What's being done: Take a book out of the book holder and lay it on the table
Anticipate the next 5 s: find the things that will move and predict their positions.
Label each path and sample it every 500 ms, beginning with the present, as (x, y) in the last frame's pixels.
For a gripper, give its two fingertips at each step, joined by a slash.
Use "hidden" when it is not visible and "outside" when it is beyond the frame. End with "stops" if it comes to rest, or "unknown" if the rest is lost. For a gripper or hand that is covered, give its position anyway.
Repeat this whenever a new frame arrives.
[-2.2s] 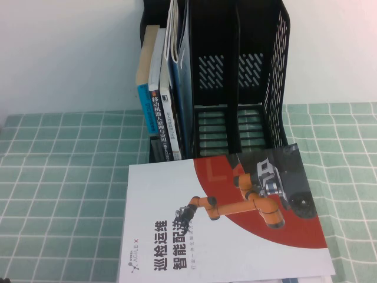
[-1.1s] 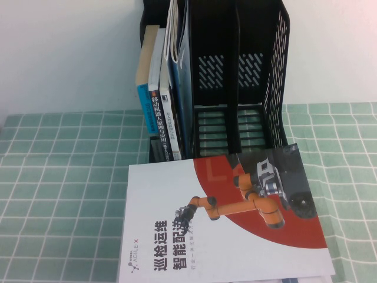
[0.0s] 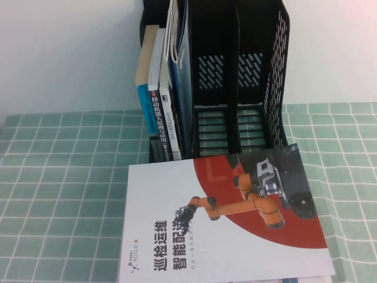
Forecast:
blue book: (185, 83) (185, 83) (185, 83) (185, 83) (185, 83) (185, 83) (186, 82) (189, 79) (212, 61) (240, 40) (268, 18)
robot's left gripper: outside outside (168, 72)/(168, 72) (194, 70)/(194, 70) (204, 92)/(205, 92) (176, 85)/(176, 85) (180, 81)/(180, 81) (181, 72)/(181, 72) (180, 97)/(180, 97) (162, 63)/(162, 63) (96, 89)/(96, 89)
robot's right gripper: outside outside outside (307, 124)/(307, 123) (219, 128)/(232, 111) (209, 133)/(222, 118) (185, 123)/(200, 107) (181, 111)/(197, 97) (186, 102)/(188, 100) (203, 54)/(205, 53) outside

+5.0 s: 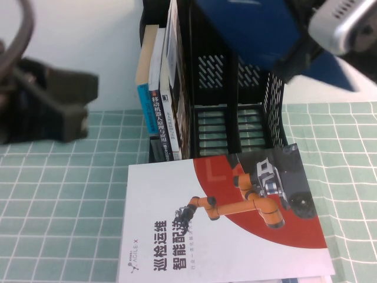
blue book: (268, 18) (259, 52) (245, 170) (233, 192) (223, 200) (226, 210) stops
robot's left gripper: (96, 89)/(96, 89) (80, 154)/(80, 154) (80, 178)/(80, 178) (82, 176)/(82, 176) (82, 176)/(82, 176) (82, 181)/(82, 181) (79, 143)/(79, 143) (38, 139)/(38, 139) (40, 203)/(40, 203) (43, 235)/(43, 235) (40, 242)/(40, 242)
robot's right gripper: outside (258, 60)/(259, 57) (240, 199)/(240, 197) (213, 238)/(213, 236) (199, 246)/(199, 244) outside/(181, 251) (251, 65)/(252, 64) outside outside outside outside

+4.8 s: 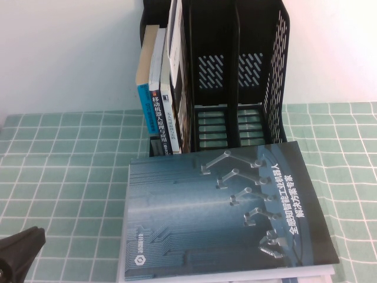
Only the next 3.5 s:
robot's left gripper: (42, 236)/(42, 236) (2, 263)/(2, 263) outside stops

